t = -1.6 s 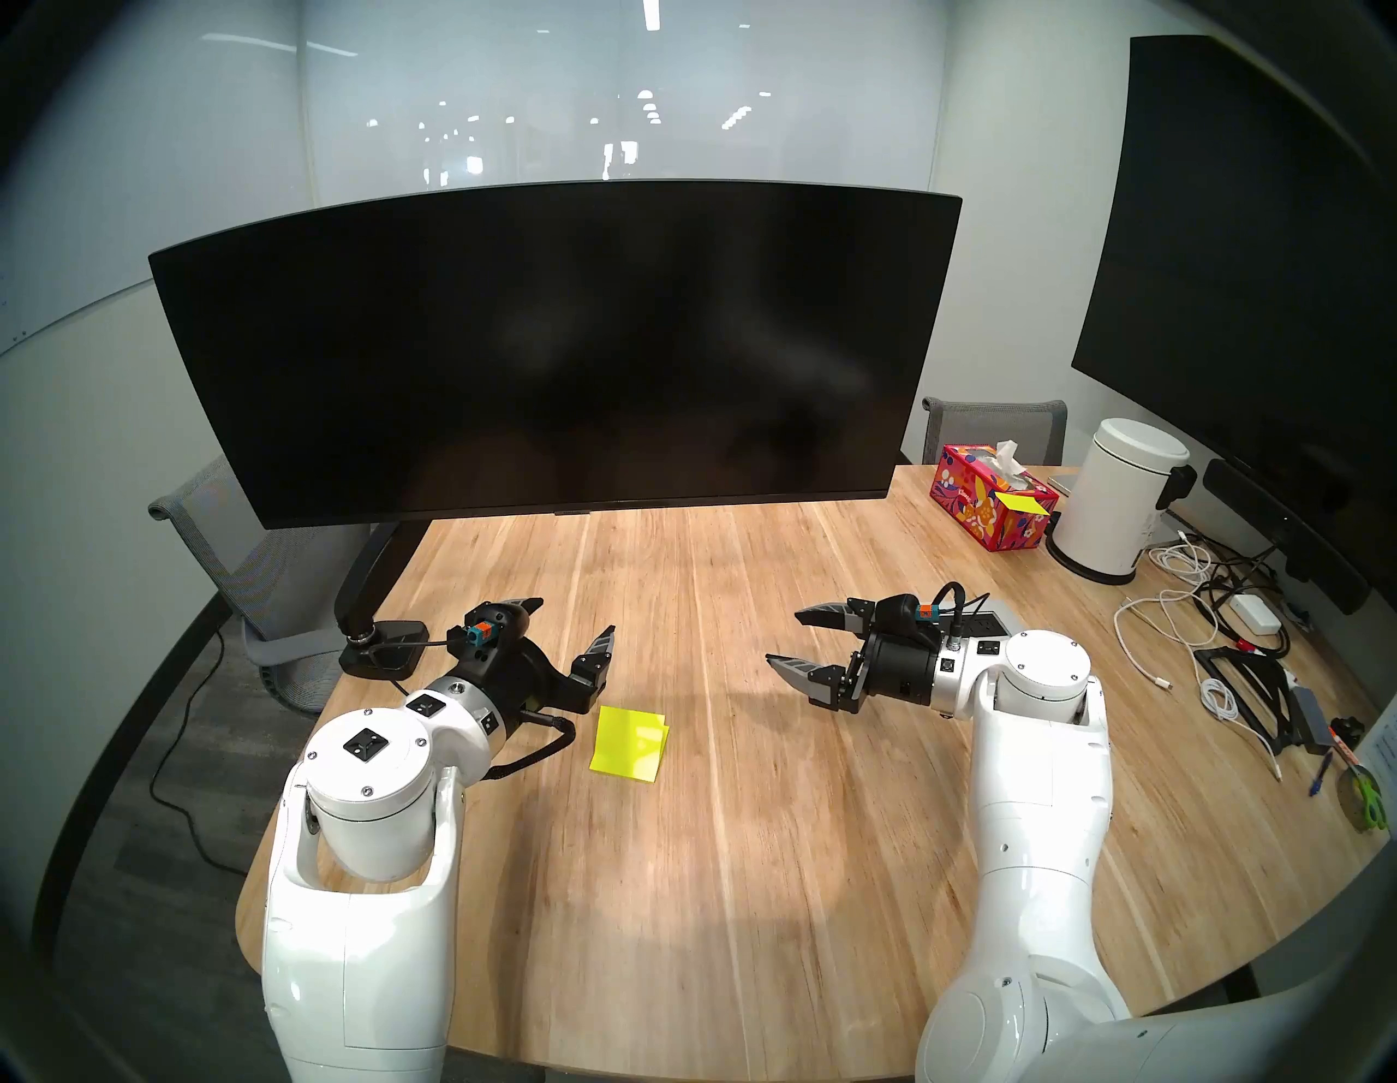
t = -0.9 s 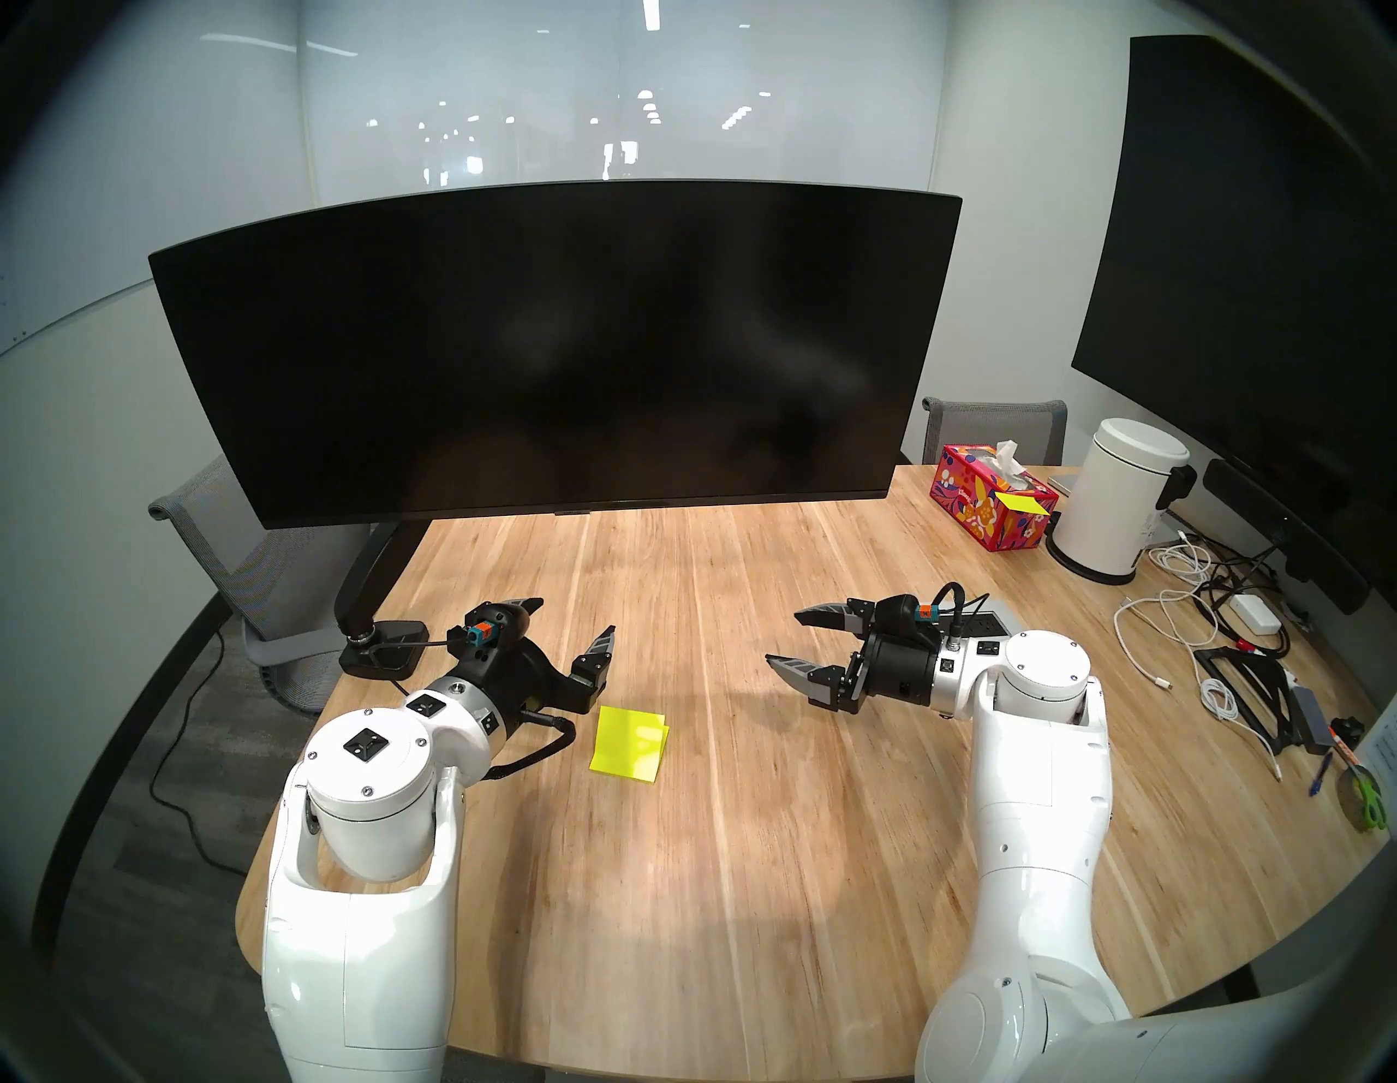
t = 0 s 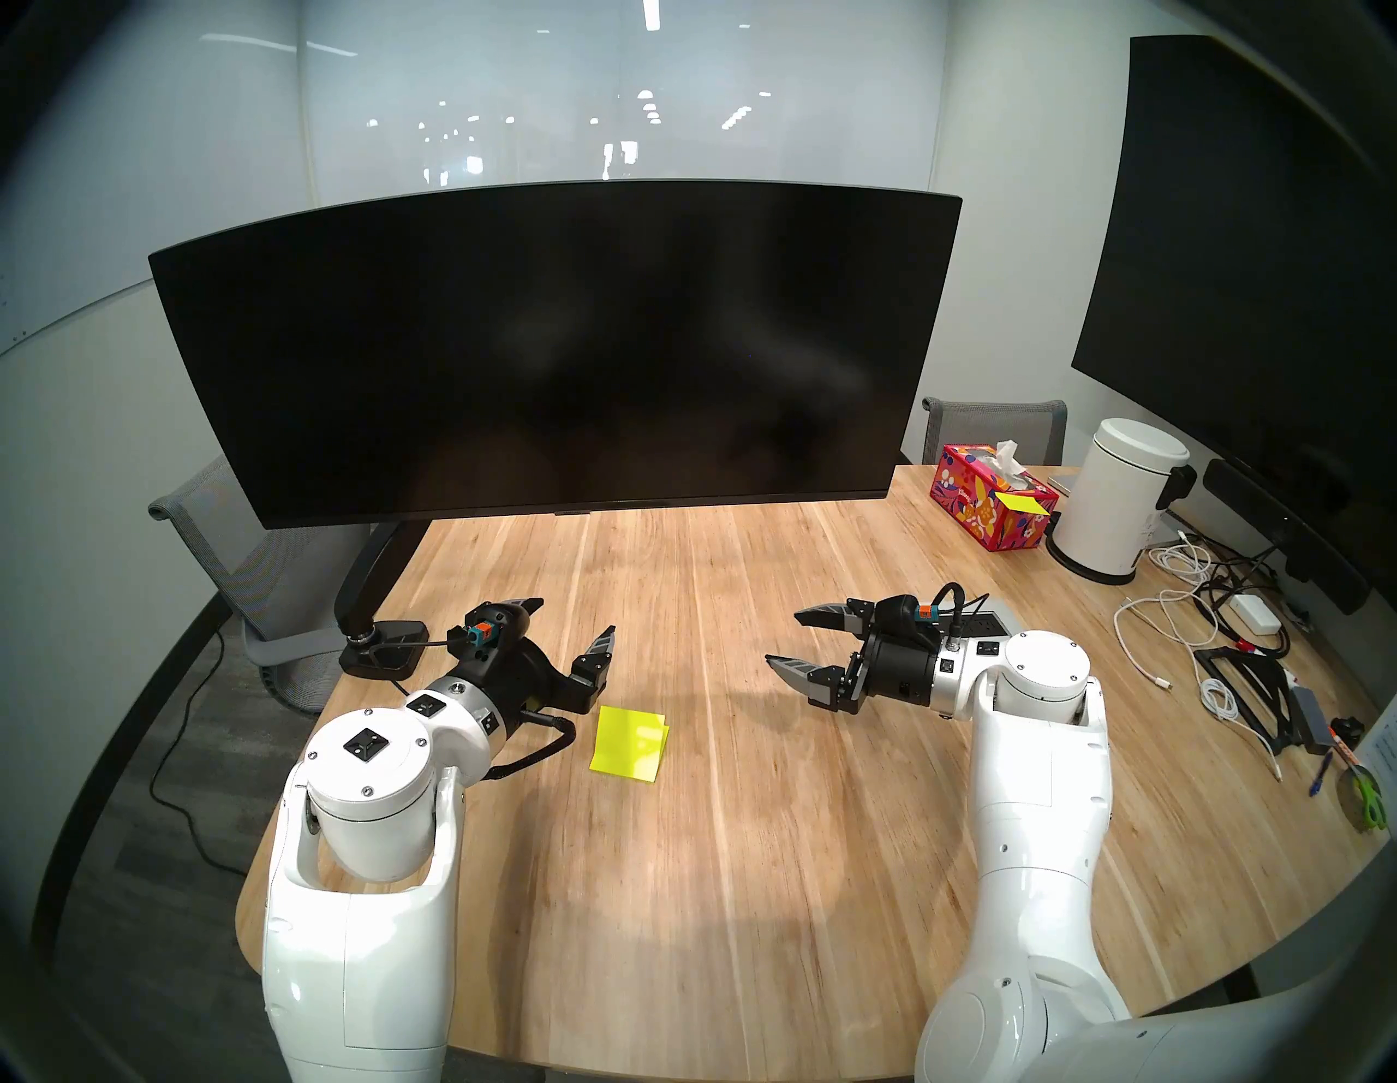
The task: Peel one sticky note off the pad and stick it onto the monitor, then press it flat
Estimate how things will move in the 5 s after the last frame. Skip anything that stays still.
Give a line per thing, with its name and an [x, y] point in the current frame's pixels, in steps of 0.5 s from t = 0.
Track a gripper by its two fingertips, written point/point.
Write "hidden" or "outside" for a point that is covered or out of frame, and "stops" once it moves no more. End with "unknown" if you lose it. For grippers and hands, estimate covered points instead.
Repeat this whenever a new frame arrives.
robot's left gripper: [545, 598]/[611, 625] [545, 598]/[611, 625] [547, 599]/[612, 626] [541, 606]/[602, 636] [549, 616]/[600, 643] [568, 612]/[609, 640] [580, 621]/[615, 659] [585, 650]/[616, 692] [591, 673]/[621, 719] [590, 684]/[620, 728] [600, 698]/[631, 739]

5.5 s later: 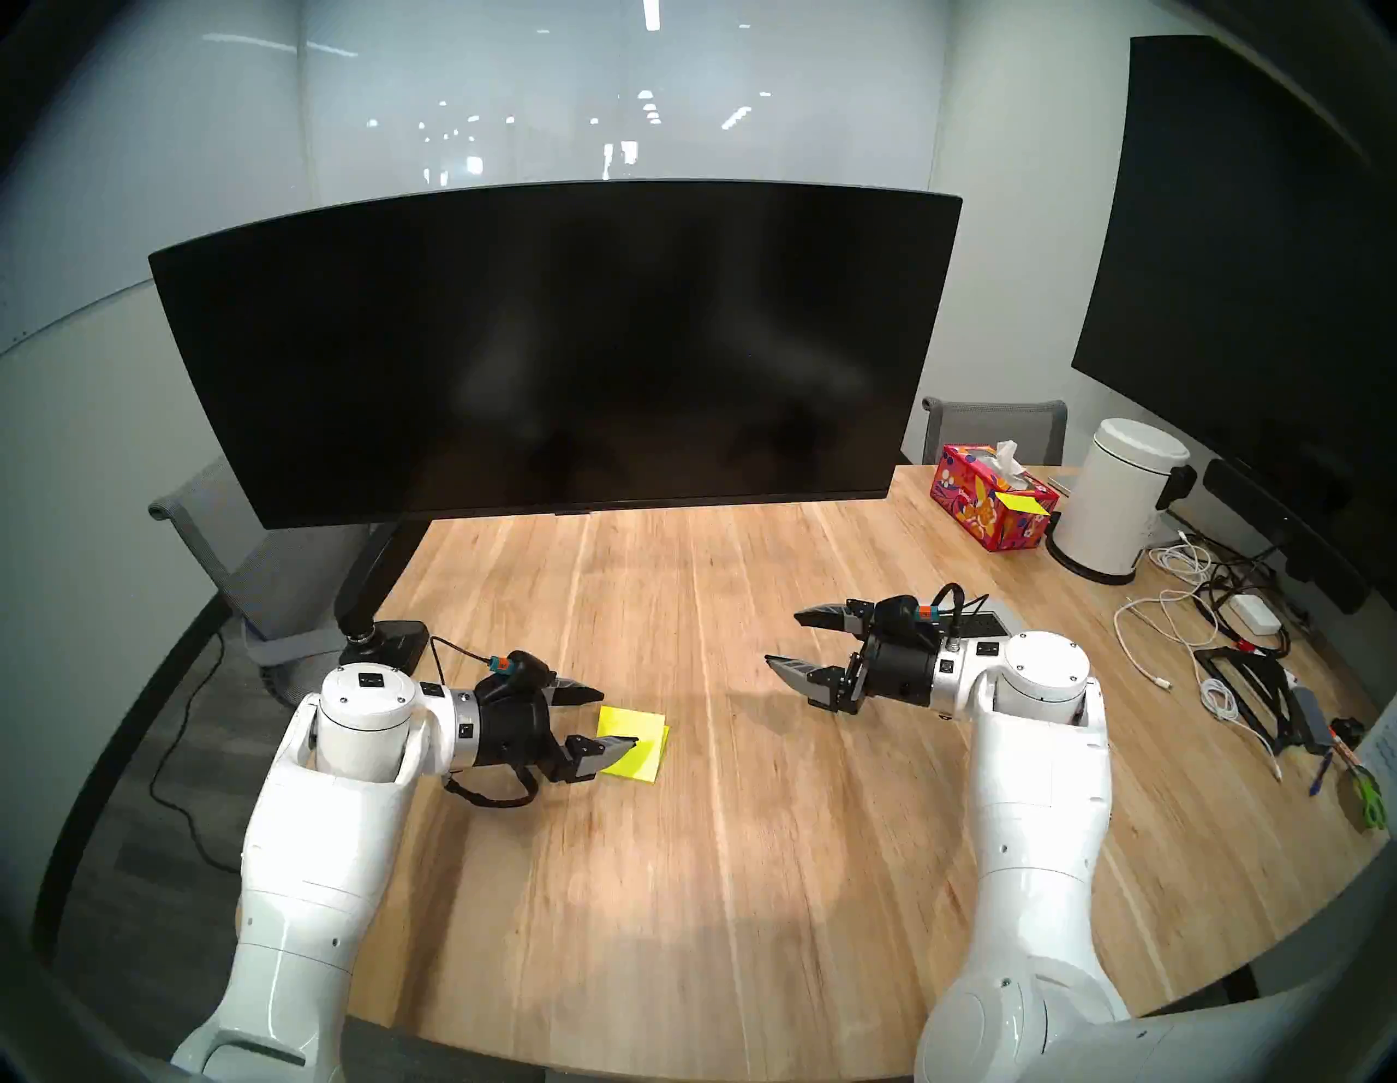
robot's left gripper: [605, 695]/[636, 736] [606, 701]/[637, 742] [607, 705]/[631, 739] [610, 714]/[623, 731] [605, 708]/[628, 741] [609, 714]/[633, 747] [607, 713]/[632, 747] [614, 727]/[618, 732] [610, 722]/[611, 723] stops

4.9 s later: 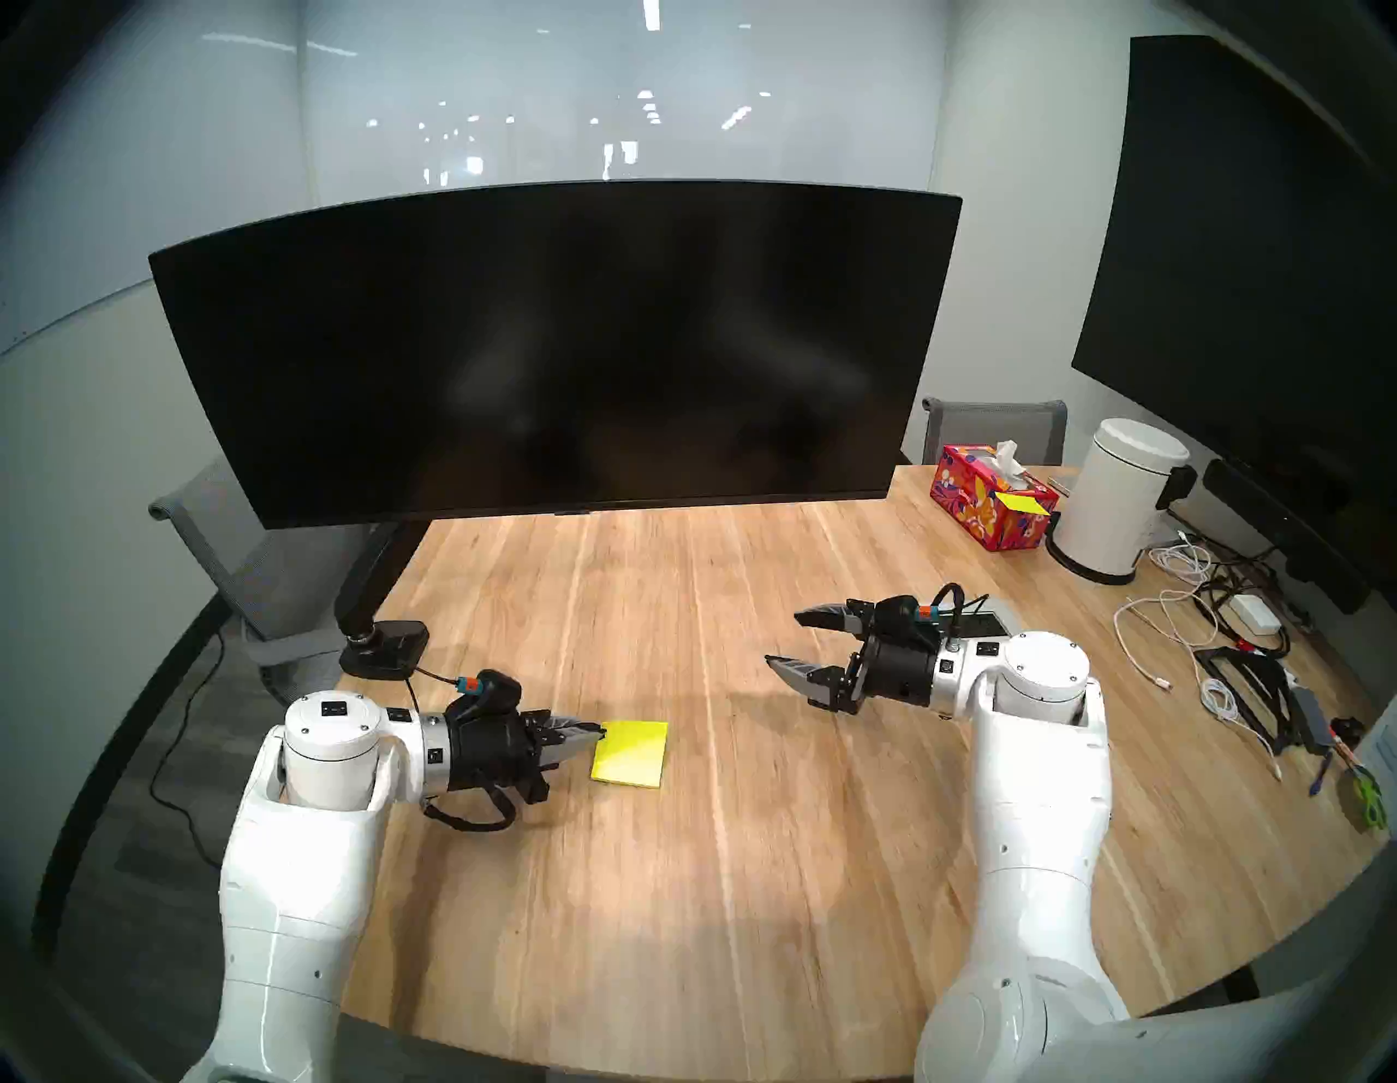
robot's right gripper: [793, 616]/[767, 658] [793, 616]/[767, 658] [792, 618]/[767, 660] [795, 617]/[769, 658] [791, 622]/[766, 665] [757, 669]/[757, 671] [740, 678]/[740, 680] [720, 680]/[719, 682] [694, 679]/[693, 680] [682, 691]/[682, 692] [671, 708]/[671, 709]

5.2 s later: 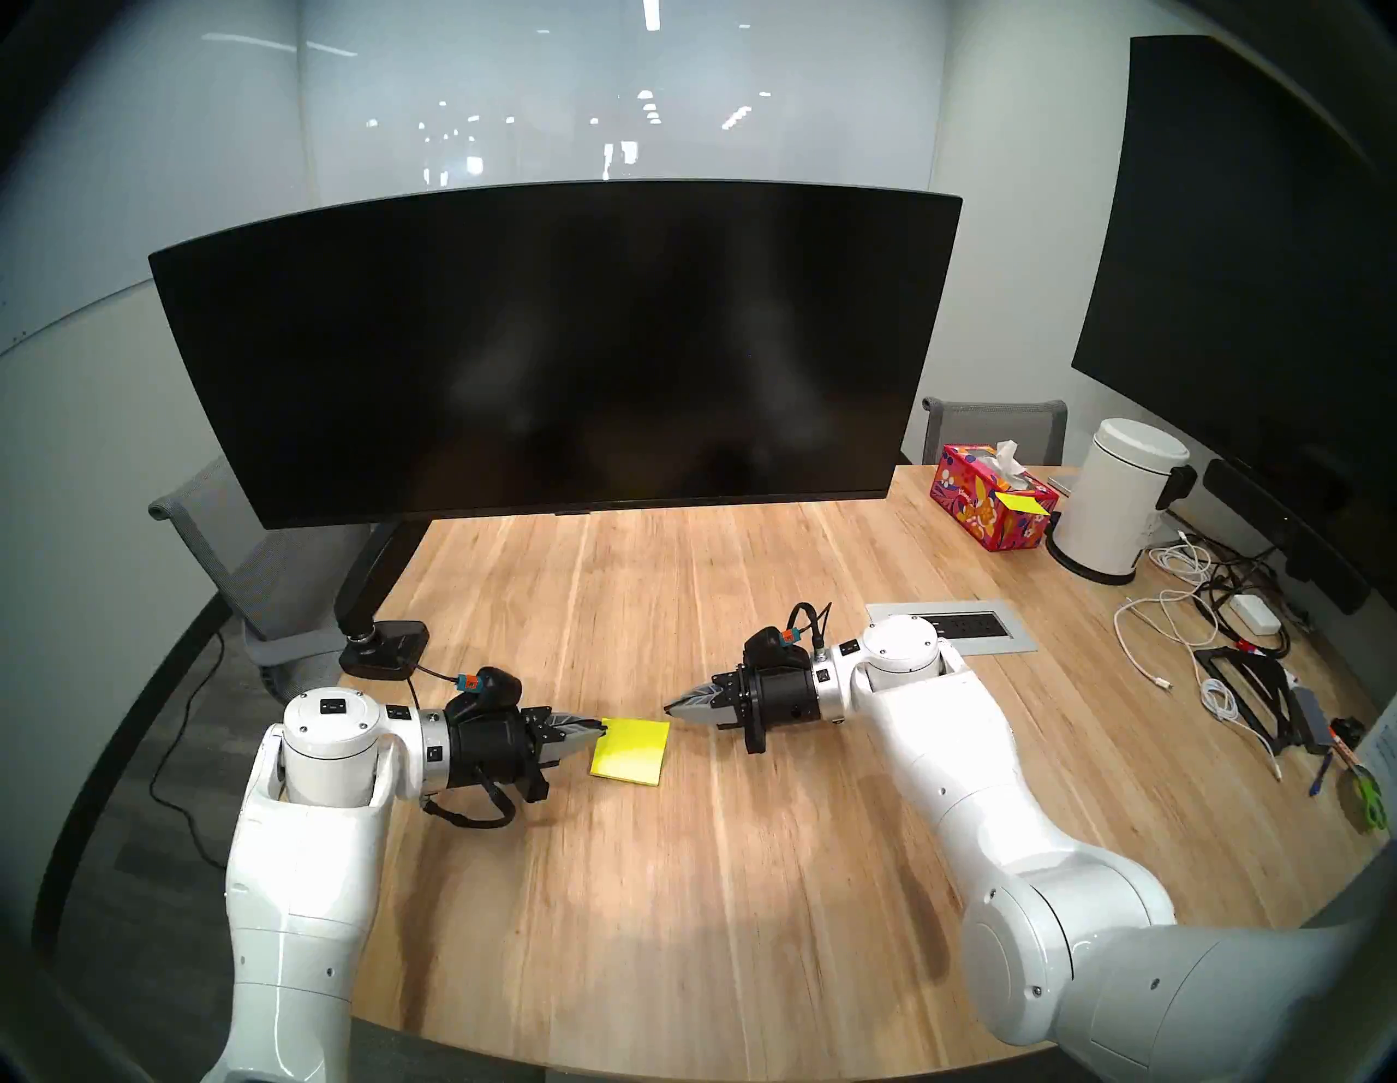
robot's right gripper: [667, 709]/[667, 711] [660, 721]/[660, 723] [653, 723]/[653, 725] [650, 735]/[650, 736] [647, 739]/[647, 741] [643, 736]/[643, 737] [641, 734]/[641, 735] [642, 743]/[642, 744] stops

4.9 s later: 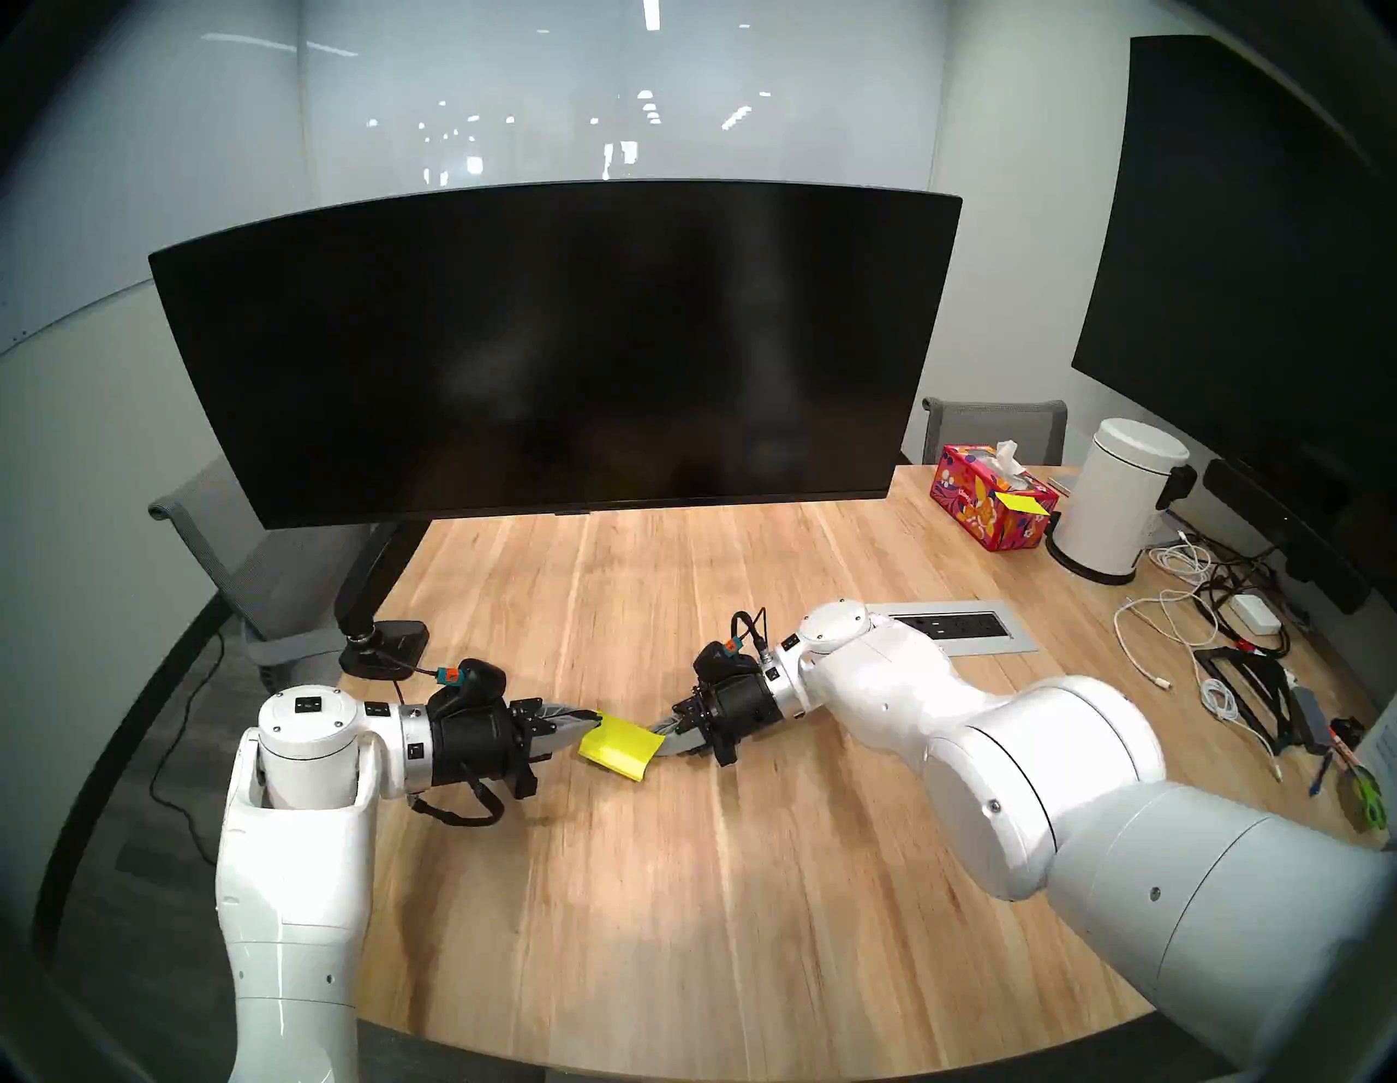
yellow sticky note: [622, 745] [624, 721] [623, 738] [622, 756] [622, 779] stops
yellow sticky note pad: [622, 749] [624, 729] [621, 746] [618, 762] [618, 785] [618, 799] [619, 799] [620, 799] [623, 793] stops
robot's left gripper: [599, 713]/[600, 715] [596, 703]/[597, 704] [605, 721]/[606, 722] [600, 744]/[600, 746] [595, 767]/[596, 769] [600, 786]/[601, 788] [598, 783]/[598, 786] [589, 782]/[590, 784] [595, 767]/[596, 769] stops

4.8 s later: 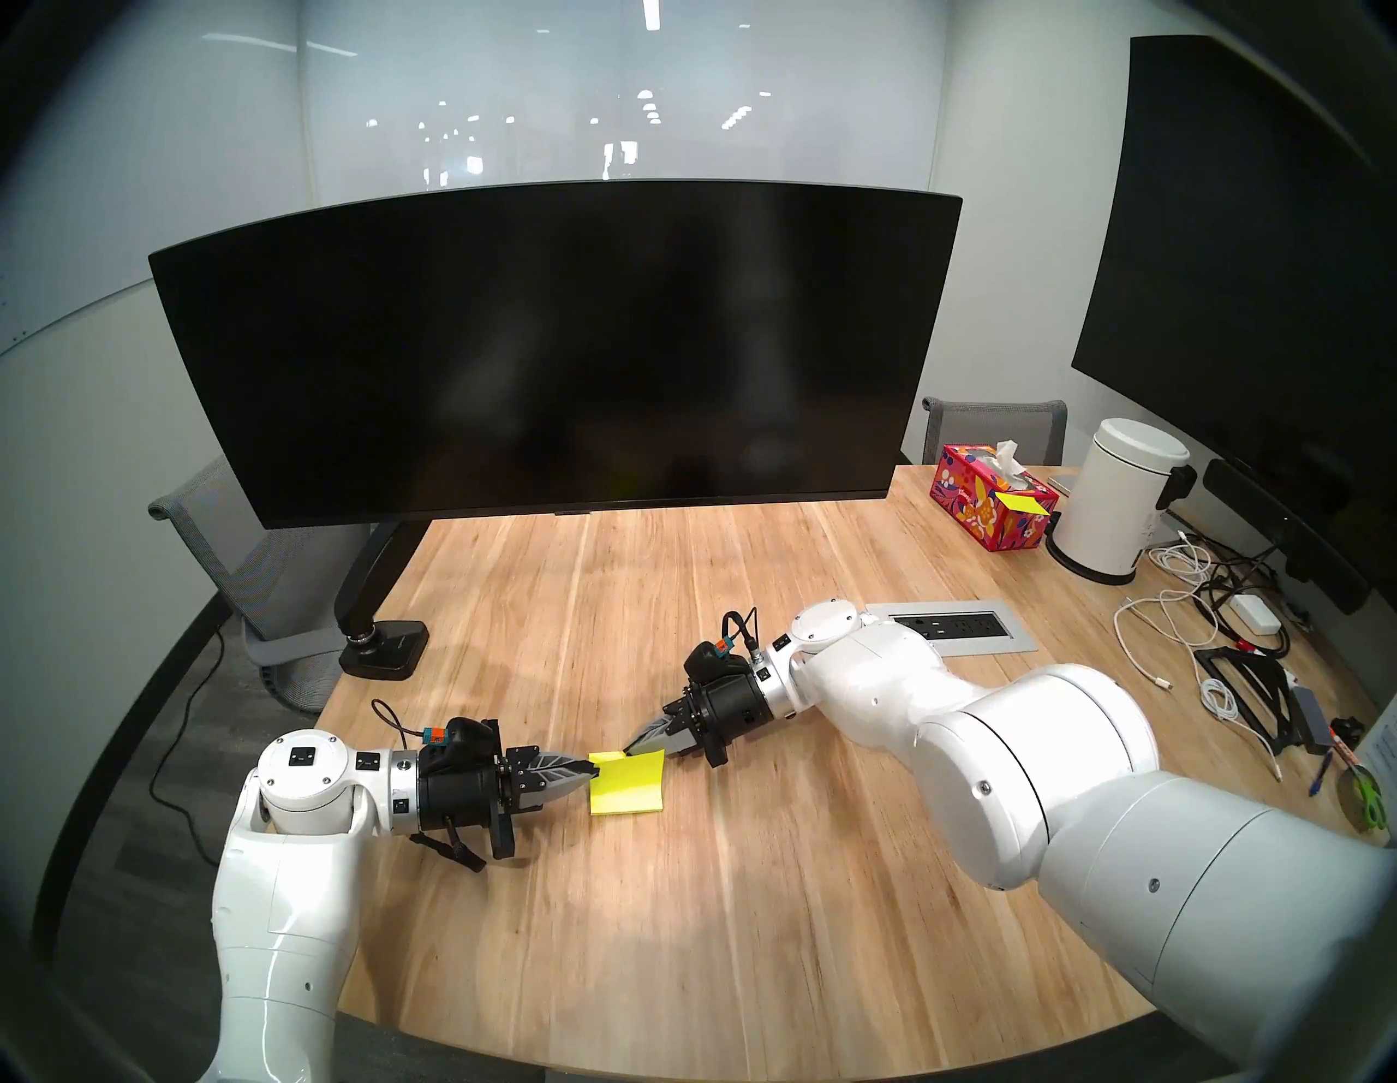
yellow sticky note: [626, 782] [626, 786] [624, 786] [619, 766] [614, 746] [606, 728] [594, 715] [589, 705] [591, 696] [591, 685] [590, 673]
robot's left gripper: [597, 765]/[597, 768] [597, 766]/[597, 768] [593, 763]/[594, 765] [585, 729]/[586, 732] [581, 717]/[582, 719] [567, 710]/[567, 712] [555, 698]/[556, 700] [559, 694]/[560, 695] [563, 687]/[564, 688] [559, 674]/[560, 675] [562, 661]/[563, 663]
robot's right gripper: [629, 752]/[629, 753] [629, 767]/[630, 769] [626, 769]/[626, 771] [622, 771]/[622, 773] [626, 769]/[626, 771] [635, 751]/[636, 753] [647, 721]/[647, 722] [659, 696]/[659, 698] [667, 686]/[667, 688] [668, 667]/[668, 691] [666, 650]/[665, 693]

